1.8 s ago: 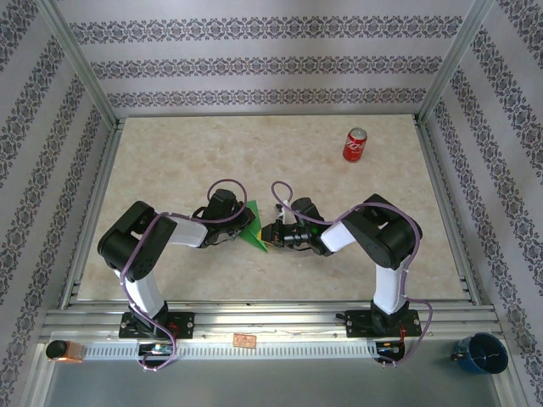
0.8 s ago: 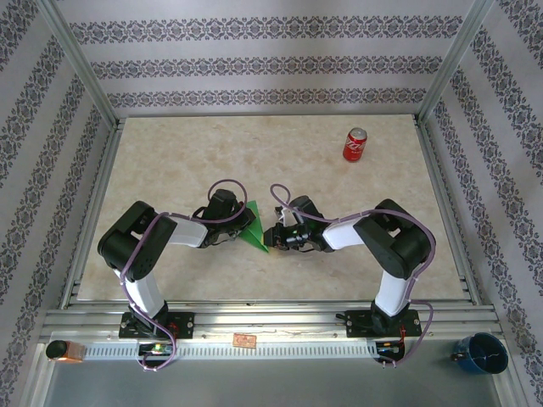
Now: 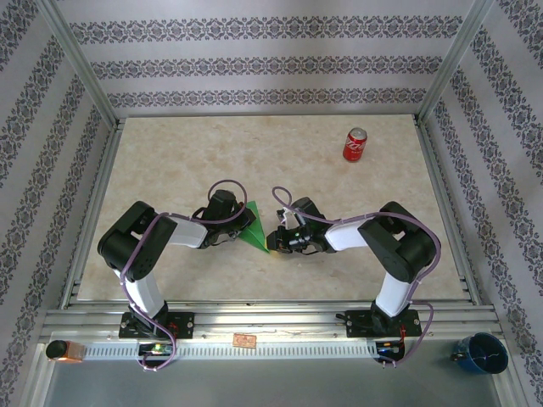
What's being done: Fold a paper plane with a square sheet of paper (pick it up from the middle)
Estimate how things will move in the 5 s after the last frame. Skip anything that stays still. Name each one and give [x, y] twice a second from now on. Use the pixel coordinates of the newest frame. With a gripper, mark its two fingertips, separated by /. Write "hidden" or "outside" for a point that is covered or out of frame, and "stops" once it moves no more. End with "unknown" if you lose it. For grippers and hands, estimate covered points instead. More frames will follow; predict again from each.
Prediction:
robot's right gripper: [265, 247]/[267, 247] [267, 250]/[268, 250] [269, 242]/[271, 243] [253, 239]/[253, 239] [255, 243]/[256, 243] [258, 245]/[259, 245] [263, 251]/[263, 251] [271, 260]/[271, 260] [258, 237]/[258, 237] [256, 238]/[257, 238] [260, 244]/[261, 244]

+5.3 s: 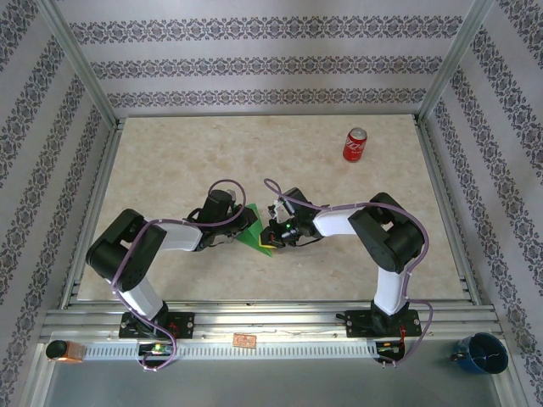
robot's left gripper: [254, 219]/[256, 217] [255, 230]/[255, 229] [251, 222]/[251, 222] [245, 218]/[246, 218] [242, 214]/[242, 214] [233, 205]/[234, 204] [233, 194]/[234, 193] [248, 222]/[249, 221] stops
robot's right gripper: [261, 244]/[261, 244] [261, 244]/[261, 244] [262, 245]/[263, 245] [263, 245]/[263, 245] [263, 244]/[263, 245] [264, 244]/[264, 244] [265, 246]/[265, 246] [265, 247]/[265, 247] [258, 241]/[259, 241] [254, 239]/[255, 239] [268, 252]/[269, 252]

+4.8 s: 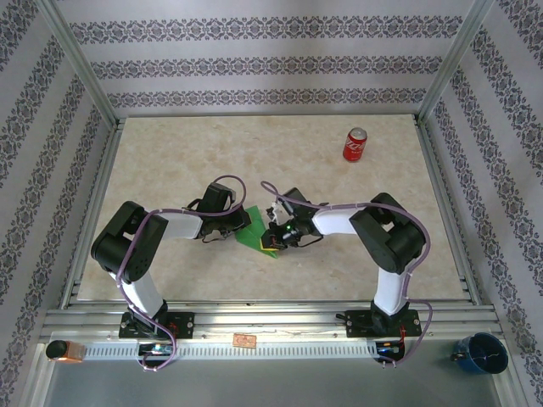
robot's left gripper: [249, 222]/[249, 222] [249, 222]/[249, 222] [249, 222]/[249, 222] [249, 222]/[249, 222] [249, 219]/[253, 217] [258, 232]/[258, 232] [254, 229]/[254, 229] [249, 225]/[249, 225] [232, 213]/[233, 213] [235, 203]/[237, 202] [261, 223]/[262, 223]
robot's right gripper: [262, 248]/[263, 248] [274, 256]/[275, 257] [276, 249]/[277, 249] [262, 239]/[263, 239] [266, 245]/[266, 245] stops

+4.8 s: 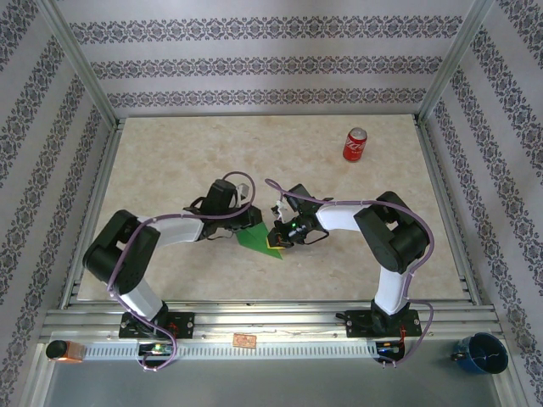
green folded paper: [253, 231] [254, 232] [256, 233] [257, 233] [257, 233] [257, 233] [257, 233] [257, 234] [258, 234] [259, 231] [263, 225]
robot's left gripper: [260, 219]/[262, 218] [257, 224]/[259, 223] [256, 225]/[257, 225] [256, 225]/[257, 225] [256, 225]/[257, 225] [256, 225]/[257, 225] [257, 226]/[258, 225] [257, 226]/[258, 226] [258, 227]/[259, 226] [258, 223]/[263, 221] [249, 206]/[257, 203]
robot's right gripper: [269, 246]/[269, 246] [270, 246]/[270, 246] [275, 239]/[278, 240] [282, 251]/[288, 254] [282, 252]/[287, 255] [282, 255]/[288, 258] [279, 255]/[284, 258] [275, 249]/[280, 252] [271, 244]/[276, 247] [274, 243]/[275, 244] [276, 237]/[276, 237]

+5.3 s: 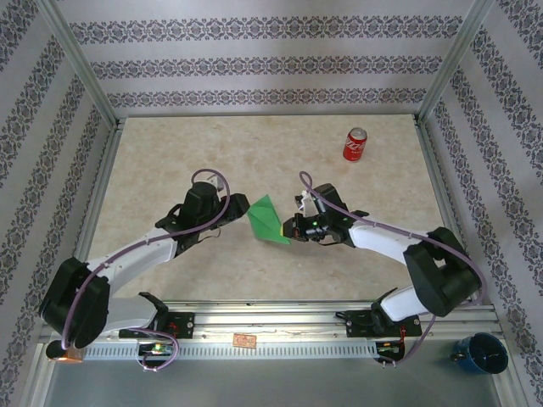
green folded paper: [266, 221] [283, 198] [296, 197] [279, 216] [266, 231] [267, 231] [270, 231] [273, 229] stops
robot's left gripper: [238, 206]/[247, 202] [225, 207]/[235, 202] [215, 211]/[226, 205] [213, 211]/[224, 205] [224, 217]/[233, 213] [240, 221]/[245, 218] [254, 221]/[256, 219] [263, 224]/[264, 223] stops
robot's right gripper: [281, 232]/[282, 232] [299, 213]/[300, 213] [312, 218]/[312, 218] [280, 244]/[284, 241] [286, 229]/[288, 229] [269, 241]/[270, 242] [274, 241]/[274, 242] [272, 236]/[275, 238] [288, 218]/[293, 223] [286, 222]/[292, 227] [281, 218]/[286, 223]

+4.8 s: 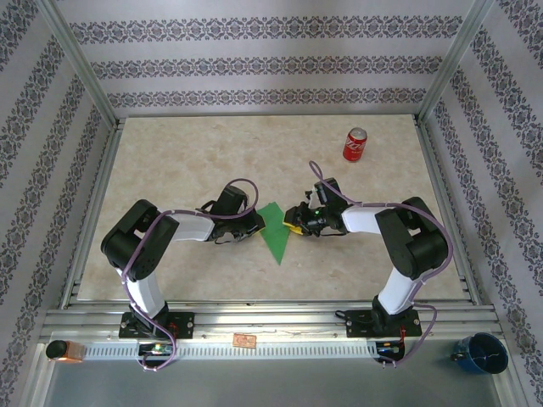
green folded paper: [274, 229] [274, 229] [273, 230] [276, 230] [279, 229] [279, 228] [279, 229] [278, 229] [281, 225] [284, 221] [285, 219]
robot's left gripper: [263, 227]/[264, 226] [263, 228]/[264, 227] [263, 228]/[264, 227] [258, 212]/[264, 209] [265, 219]/[267, 218] [272, 222]/[273, 221] [272, 224]/[272, 224] [273, 225]/[273, 224] [270, 220]/[277, 218] [276, 239]/[289, 248] [271, 232]/[282, 242]
robot's right gripper: [283, 221]/[289, 226] [278, 215]/[283, 218] [278, 215]/[278, 216] [290, 213]/[290, 213] [293, 222]/[294, 223] [291, 218]/[291, 219] [287, 220]/[290, 223] [288, 219]/[291, 221] [290, 219]/[290, 219] [292, 212]/[292, 212] [292, 211]/[292, 212]

